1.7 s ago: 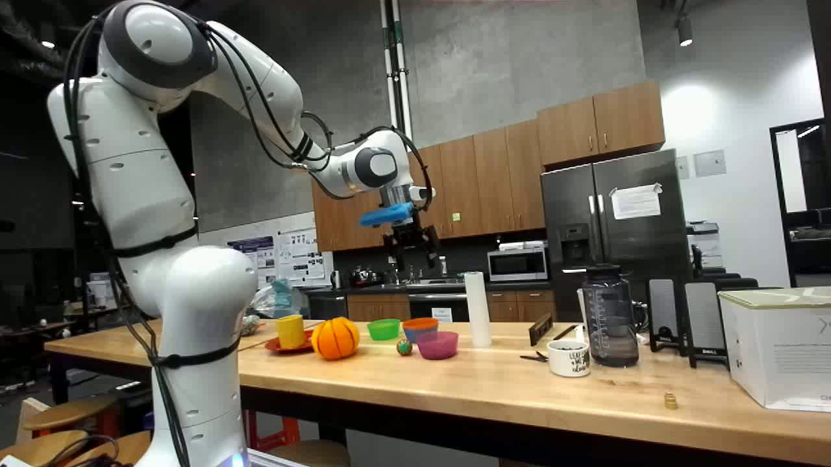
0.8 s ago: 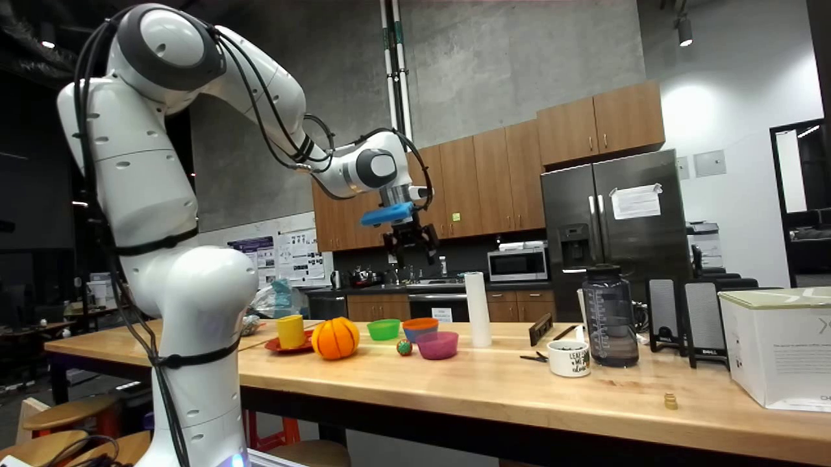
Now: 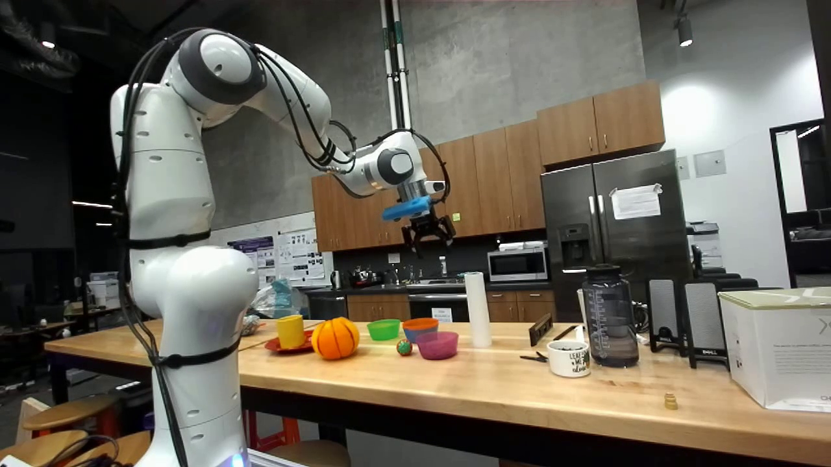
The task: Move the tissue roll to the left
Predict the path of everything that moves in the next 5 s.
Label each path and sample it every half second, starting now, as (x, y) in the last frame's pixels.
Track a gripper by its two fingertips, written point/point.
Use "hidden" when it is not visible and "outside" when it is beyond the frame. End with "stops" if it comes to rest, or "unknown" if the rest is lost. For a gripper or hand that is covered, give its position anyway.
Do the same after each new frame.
gripper: (449, 255)/(423, 260) (454, 253)/(428, 258) (454, 253)/(428, 258) (458, 257)/(432, 262) (467, 264)/(452, 267) (467, 266)/(466, 266) (469, 267)/(469, 267) (470, 273)/(470, 273) stops

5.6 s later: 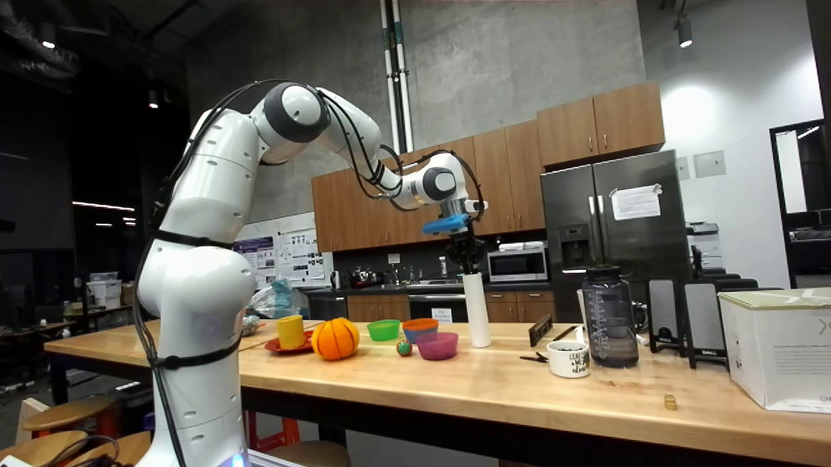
white tissue roll: (476, 310) (466, 293) (455, 276) (425, 273) (387, 277) (354, 287) (344, 298) (340, 307) stops
gripper: (476, 276)/(469, 277) (473, 262)/(465, 263) (455, 245)/(448, 246) (425, 241)/(418, 242) (388, 248)/(381, 249) (356, 258)/(348, 259) (344, 271)/(336, 272) (341, 281)/(334, 282) stops

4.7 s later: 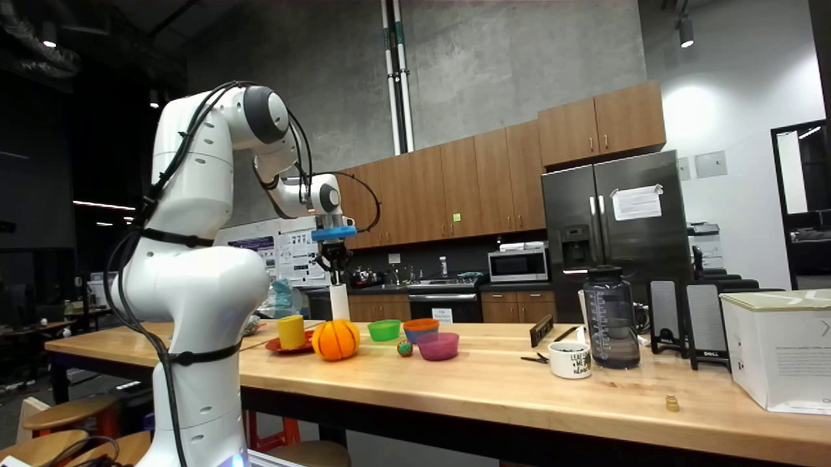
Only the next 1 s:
gripper: (341, 282)/(337, 283) (342, 280)/(339, 280) (359, 271)/(351, 272)

